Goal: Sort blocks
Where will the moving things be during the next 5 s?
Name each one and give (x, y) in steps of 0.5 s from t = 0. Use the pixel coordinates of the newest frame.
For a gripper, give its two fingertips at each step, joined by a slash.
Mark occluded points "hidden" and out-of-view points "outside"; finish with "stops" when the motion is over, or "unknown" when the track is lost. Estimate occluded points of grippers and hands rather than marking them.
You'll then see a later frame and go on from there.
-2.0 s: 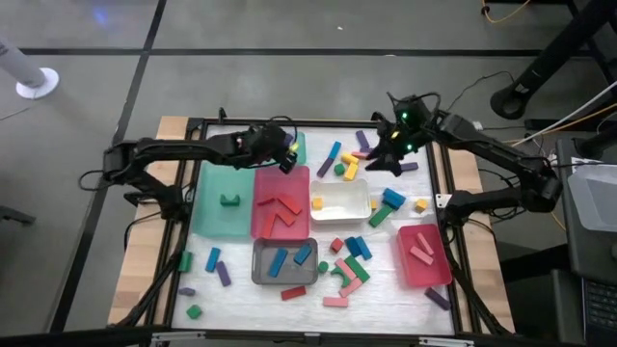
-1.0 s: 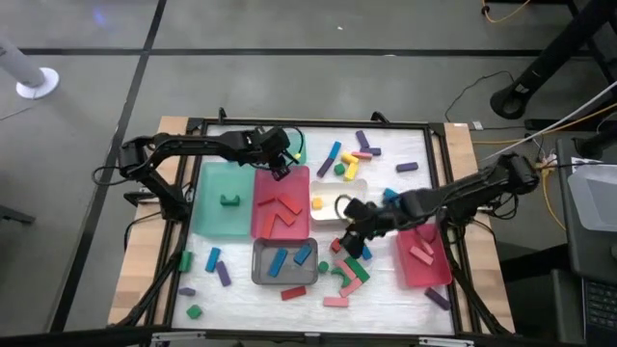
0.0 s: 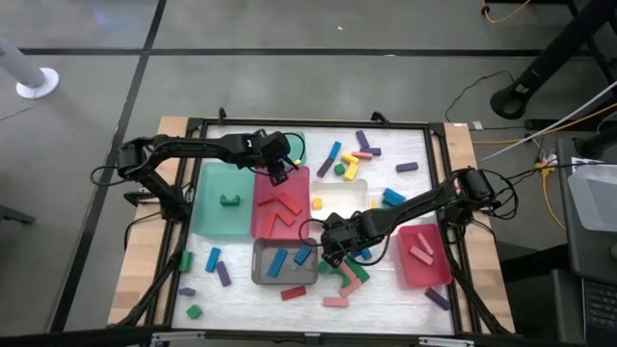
red arch block: hidden hidden hidden (286, 207) (283, 198) (280, 188) (275, 182) (297, 183) stops
robot's left gripper: (277, 153)/(282, 162) (273, 148)/(277, 158) (239, 151)/(243, 162) (207, 192)/(211, 199) (193, 211)/(198, 217) (192, 226)/(200, 232) (196, 236)/(205, 243) (204, 248)/(213, 255) (208, 255)/(218, 261) (212, 258)/(222, 262) (219, 261)/(221, 262)
robot's right gripper: (332, 247)/(341, 235) (333, 249)/(338, 243) (323, 234)/(329, 227) (283, 207)/(288, 198) (280, 195)/(286, 187) (281, 185)/(288, 177) (269, 180)/(277, 171) (268, 185)/(273, 177) (264, 187)/(267, 178) (261, 185)/(264, 176) (266, 187)/(269, 177)

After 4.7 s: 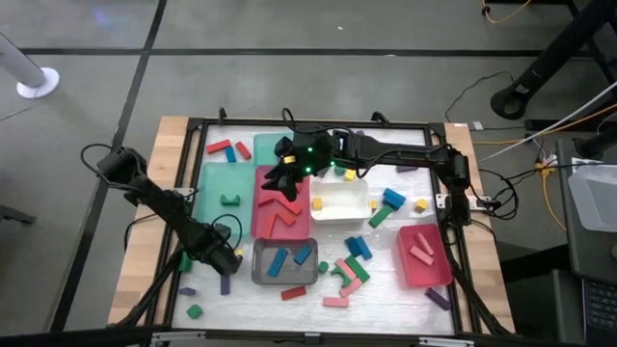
long blue block: hidden hidden (249, 248) (269, 247) (278, 254) stops
long blue block: (363, 248) (363, 248) (363, 248) (363, 248) (363, 248) hidden hidden hidden hidden (302, 248) (287, 258)
robot's left gripper: (212, 258)/(221, 262) (223, 261)/(225, 262) (253, 244)/(254, 245) (269, 241)/(270, 246) (267, 234)/(268, 242) (255, 234)/(255, 242) (252, 239)/(251, 247) (231, 251)/(230, 259) (176, 248)/(178, 255) (178, 247)/(181, 253) (179, 254)/(181, 261)
robot's right gripper: (262, 186)/(265, 177) (278, 188)/(281, 177) (329, 186)/(334, 174) (353, 191)/(359, 180) (356, 228)/(366, 219) (365, 252)/(376, 245) (364, 256)/(373, 249) (365, 257)/(369, 254) (347, 264)/(352, 260) (294, 254)/(299, 249) (289, 269)/(293, 263)

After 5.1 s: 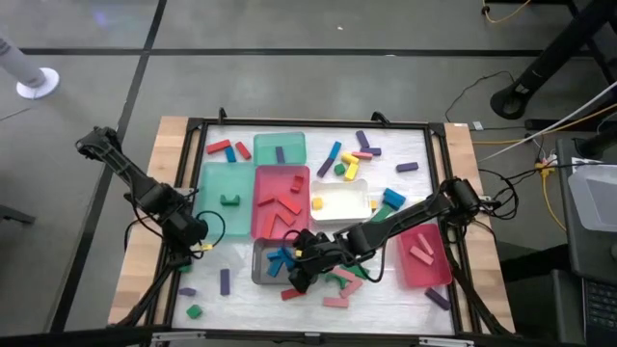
long blue block: (287, 259) (292, 274) (296, 279) stops
short green block: (185, 261) hidden hidden hidden (195, 273) (188, 274) (184, 275) (184, 275) hidden hidden hidden
robot's left gripper: (180, 257)/(181, 264) (178, 260)/(182, 266) (184, 255)/(188, 261) (185, 256)/(189, 262) (203, 262)/(206, 270) (202, 261)/(205, 268) (182, 272)/(187, 278) (177, 276)/(185, 280) (179, 277)/(188, 278) (180, 269)/(189, 270) (195, 260)/(202, 264)
robot's right gripper: (289, 269)/(293, 263) (284, 260)/(293, 250) (283, 258)/(293, 248) (284, 259)/(293, 249) (284, 259)/(293, 249) (284, 259)/(293, 249) (284, 259)/(293, 249) (283, 255)/(292, 244) (284, 252)/(291, 239) stops

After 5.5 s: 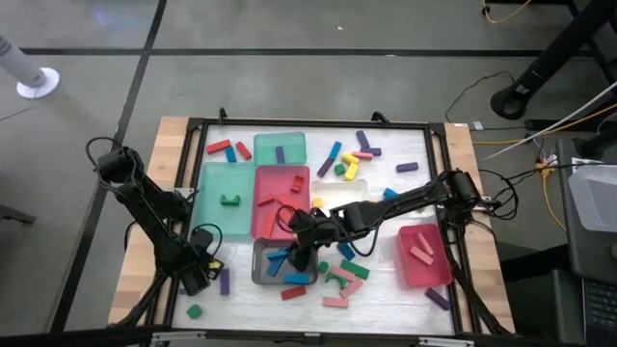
short green block: hidden hidden (219, 228) (222, 193) (225, 213) (227, 226) stops
robot's left gripper: (199, 256)/(206, 260) (204, 263)/(209, 268) (227, 218)/(230, 221) (222, 182)/(229, 186) stops
robot's right gripper: (286, 247)/(293, 234) (295, 224)/(303, 212) (334, 244)/(340, 230) (358, 272)/(365, 259) (360, 277)/(368, 264) (359, 278)/(366, 265) (359, 273)/(363, 266) (360, 267)/(361, 266) (358, 272)/(363, 263) (356, 267)/(364, 257) (355, 263)/(363, 254)

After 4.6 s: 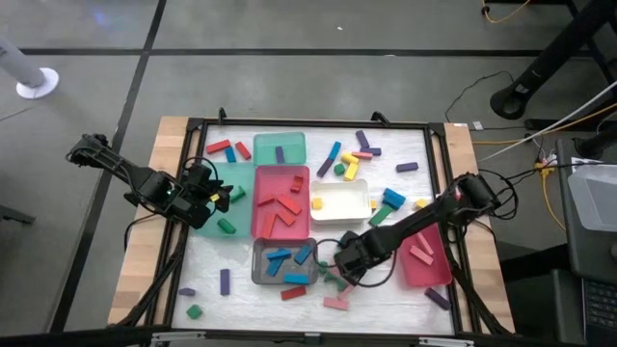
long green block: hidden hidden hidden (347, 264) (348, 262) (305, 236) (253, 205) (234, 197) (234, 203) (234, 208) (234, 208)
robot's left gripper: (225, 182)/(233, 186) (225, 182)/(233, 186) (225, 182)/(233, 186) (225, 182)/(233, 186) (225, 183)/(233, 187) (224, 193)/(230, 201) (222, 189)/(228, 196) (221, 185)/(227, 192) (220, 168)/(227, 173) (227, 149)/(234, 150) (251, 136)/(259, 135)
robot's right gripper: (357, 263)/(365, 253) (351, 262)/(359, 253) (342, 262)/(350, 253) (341, 262)/(350, 254) (343, 259)/(348, 254) (315, 242)/(321, 236) (235, 202)/(240, 195) (229, 193)/(234, 188) (227, 187)/(236, 178) (239, 153)/(243, 145) (303, 126)/(308, 116)

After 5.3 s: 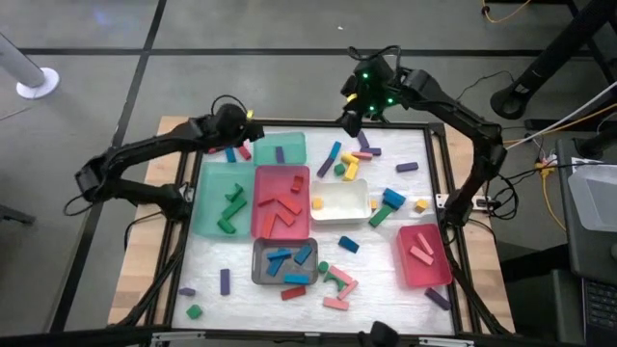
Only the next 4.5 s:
red block: (243, 150) (243, 150) (242, 150) (242, 151) (242, 151) (242, 151) (242, 151) (245, 148) (260, 157) (274, 192)
robot's left gripper: (249, 136)/(258, 133) (238, 138)/(246, 134) (237, 148)/(245, 144) (237, 147)/(245, 142) (237, 148)/(246, 143) (238, 152)/(247, 147) (240, 153)/(244, 151) (244, 149)/(248, 147) (261, 157)/(264, 156) (272, 194)/(275, 196)
robot's right gripper: (336, 123)/(343, 111) (343, 125)/(350, 113) (343, 125)/(350, 112) (343, 125)/(350, 112) (343, 125)/(350, 113) (343, 125)/(350, 112) (344, 126)/(351, 114) (367, 139)/(373, 126) (374, 156)/(381, 145) (375, 158)/(380, 145)

